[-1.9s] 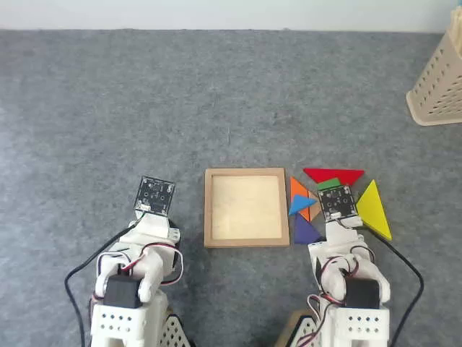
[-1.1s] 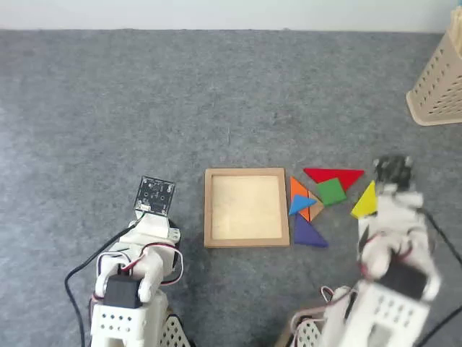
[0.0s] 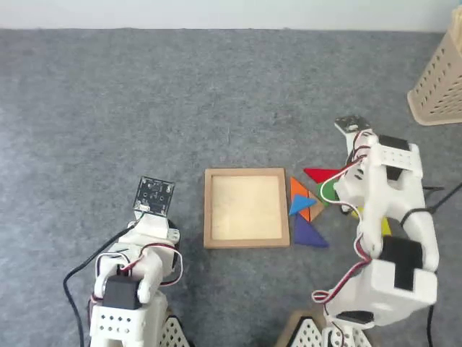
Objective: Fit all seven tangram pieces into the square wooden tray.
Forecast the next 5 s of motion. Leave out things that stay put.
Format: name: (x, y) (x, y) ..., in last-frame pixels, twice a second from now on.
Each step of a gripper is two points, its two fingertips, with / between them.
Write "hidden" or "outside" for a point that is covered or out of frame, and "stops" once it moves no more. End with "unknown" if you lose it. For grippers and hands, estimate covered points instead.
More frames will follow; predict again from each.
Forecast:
large yellow triangle: (372, 210) (370, 206) (367, 193) (367, 181) (367, 179) (367, 179) (369, 181) (371, 185) (372, 188) (369, 187) (367, 188)
right gripper: (349, 210)/(374, 197) (349, 218)/(377, 202) (358, 209)/(383, 197) (374, 216)/(398, 203) (360, 180)/(384, 171) (351, 166)/(377, 162) (350, 173)/(377, 169) (351, 184)/(377, 176) (351, 194)/(376, 181) (347, 197)/(371, 180) (345, 199)/(369, 181)

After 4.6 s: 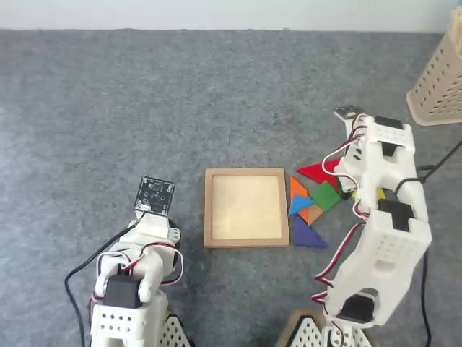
large yellow triangle: (368, 187) (367, 188) (366, 188) (365, 189) (367, 193) (367, 200) (369, 204) (368, 202) (366, 211) (364, 222) (365, 225)
right gripper: (346, 197)/(370, 180) (345, 200)/(369, 181) (345, 203)/(368, 182) (344, 205)/(367, 183) (349, 201)/(369, 181) (350, 210)/(372, 187) (353, 213)/(376, 192) (348, 210)/(373, 191) (346, 204)/(372, 188) (351, 216)/(375, 199) (354, 236)/(377, 215)

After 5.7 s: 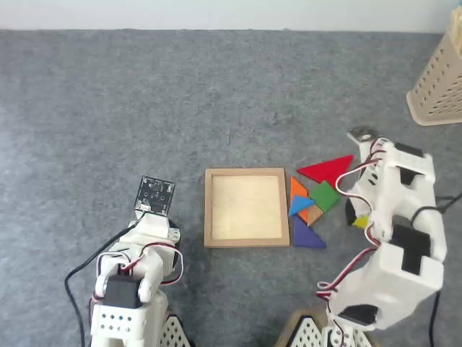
large yellow triangle: (373, 218) (375, 215) (376, 213) (376, 211) (367, 203) (345, 190) (323, 177) (264, 176) hidden hidden (247, 180)
right gripper: (351, 223)/(378, 207) (361, 200)/(388, 193) (360, 197)/(386, 189) (350, 209)/(377, 197) (345, 207)/(373, 194) (328, 193)/(355, 181) (312, 179)/(337, 167) (257, 185)/(273, 164) (251, 190)/(263, 167) (244, 191)/(249, 165) (245, 193)/(250, 167)

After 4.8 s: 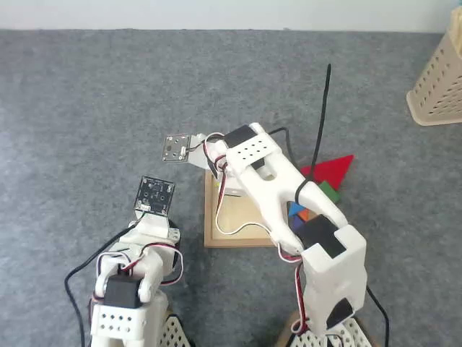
large yellow triangle: (246, 179) (248, 181) (259, 188) (268, 183) (275, 169) (265, 177) (260, 183) (265, 180) (270, 178) (264, 186) (258, 196)
right gripper: (244, 193)/(248, 167) (246, 192)/(253, 167) (256, 199)/(266, 173) (265, 194)/(277, 170) (272, 181)/(283, 157) (261, 189)/(272, 164) (256, 197)/(267, 171) (260, 195)/(272, 169) (263, 194)/(277, 167) (265, 199)/(279, 171) (269, 208)/(282, 182)

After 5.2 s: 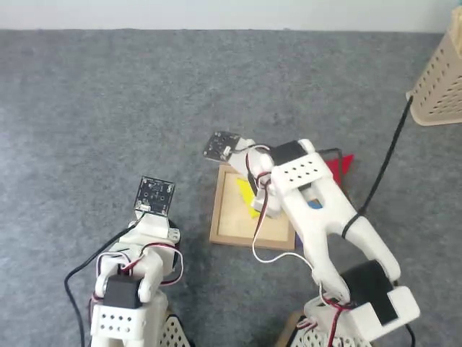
large yellow triangle: (257, 197) (257, 197) (255, 184) (253, 181) stops
large red triangle: (328, 172) (328, 172) (328, 172) (328, 172) (328, 172) (328, 172) (340, 175) (359, 180) (378, 185) (387, 188) (388, 189)
right gripper: (272, 212)/(284, 187) (274, 219)/(284, 200) (274, 205)/(284, 192) (276, 192)/(286, 182) (307, 175)/(319, 162) (325, 176)/(339, 156) (336, 182)/(352, 158) (356, 181)/(372, 160) (376, 180)/(393, 161) (381, 185)/(399, 166) (377, 195)/(397, 174)

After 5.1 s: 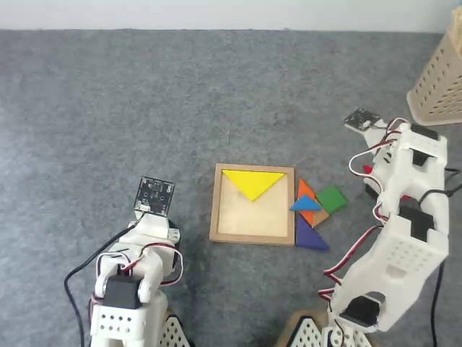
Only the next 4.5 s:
large red triangle: (388, 189) (392, 207) (395, 216) (396, 213) (398, 207) (399, 208) (400, 209) (400, 207) (401, 206) (402, 204)
right gripper: (376, 197)/(396, 176) (386, 200)/(407, 179) (391, 208)/(412, 187) (388, 224)/(410, 201) (387, 229)/(407, 204) (389, 225)/(409, 201) (391, 224)/(411, 200) (392, 225)/(412, 201) (392, 226)/(413, 203) (391, 222)/(412, 199)

